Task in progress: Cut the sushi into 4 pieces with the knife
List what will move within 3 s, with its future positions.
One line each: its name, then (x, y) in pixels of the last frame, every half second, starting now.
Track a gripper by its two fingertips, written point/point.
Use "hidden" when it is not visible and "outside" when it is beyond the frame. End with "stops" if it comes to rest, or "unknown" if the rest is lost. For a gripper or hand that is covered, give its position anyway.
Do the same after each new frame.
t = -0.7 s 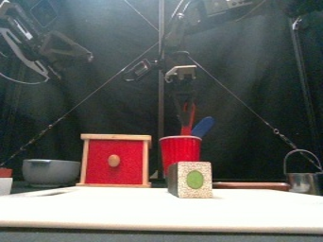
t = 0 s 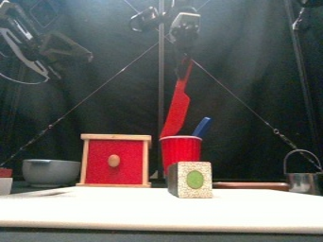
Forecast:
red plastic knife: (178, 102) (173, 82) (167, 63) (165, 57) (166, 59) (169, 64) (169, 63)
left gripper: (92, 58)/(61, 78) (92, 56)/(61, 77) (93, 54)/(61, 77) (97, 47)/(79, 70) (104, 37)/(110, 58) (126, 47)/(127, 68) (137, 60)/(137, 78)
right gripper: (181, 79)/(184, 78) (183, 61)/(186, 61) (185, 42)/(188, 44) (189, 39)/(192, 41) (195, 47)/(198, 49) (197, 52)/(200, 54) (196, 51)/(199, 53)

